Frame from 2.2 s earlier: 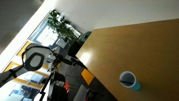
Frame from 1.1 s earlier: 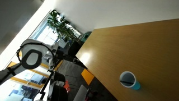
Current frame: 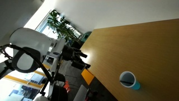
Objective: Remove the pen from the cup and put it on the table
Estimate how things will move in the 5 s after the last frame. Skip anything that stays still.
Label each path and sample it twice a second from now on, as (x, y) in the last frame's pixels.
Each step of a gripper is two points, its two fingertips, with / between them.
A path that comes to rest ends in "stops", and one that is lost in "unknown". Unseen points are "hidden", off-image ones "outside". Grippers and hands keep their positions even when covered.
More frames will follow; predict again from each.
gripper: (90, 66)/(87, 57) (96, 75)/(93, 64) (102, 79)/(98, 66) (111, 84)/(107, 70) (112, 84)/(107, 70) (112, 86)/(108, 72) (115, 91)/(111, 77) (119, 91)/(116, 79) (122, 86)/(119, 76) (123, 83)/(121, 78) (123, 81)/(123, 80)

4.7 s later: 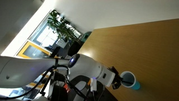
black pen: (129, 82) (129, 82) (129, 81) (125, 76) (118, 69) (112, 63) (109, 60) (106, 57) (109, 59) (112, 62) (114, 65)
gripper: (123, 82)/(122, 80) (123, 81)/(123, 80) (124, 80)/(124, 79) (122, 77)/(122, 76) (114, 70)/(114, 69) (105, 62)/(105, 61) (99, 56)/(98, 55) (99, 56)/(98, 55) (100, 59)/(100, 59) (104, 62)/(104, 61) (108, 63)/(108, 62)

